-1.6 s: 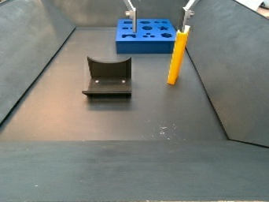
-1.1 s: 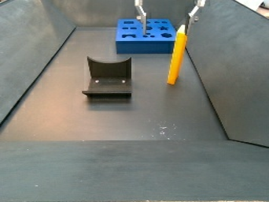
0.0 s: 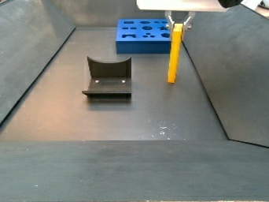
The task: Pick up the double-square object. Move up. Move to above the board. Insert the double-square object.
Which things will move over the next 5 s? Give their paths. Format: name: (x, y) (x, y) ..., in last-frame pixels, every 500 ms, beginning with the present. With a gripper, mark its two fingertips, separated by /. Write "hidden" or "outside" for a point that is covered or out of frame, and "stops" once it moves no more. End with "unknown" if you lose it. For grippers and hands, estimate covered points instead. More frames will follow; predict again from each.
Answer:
yellow double-square peg: (175, 54) (175, 53) (174, 52) (176, 44) (180, 31) (183, 18) (187, 5) (183, 2) (165, 1) hidden hidden
gripper: (167, 38)/(186, 39) (168, 37)/(183, 38) (169, 36)/(183, 37) (170, 31)/(185, 32) (173, 12)/(189, 13) outside outside outside outside outside outside

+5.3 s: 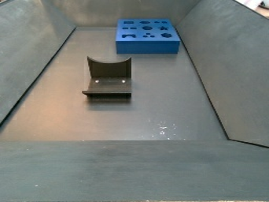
yellow double-square peg: hidden (139, 0) (134, 1) (130, 1) (131, 2) (128, 2) (131, 5) (129, 7) (130, 8) (131, 8) (129, 8)

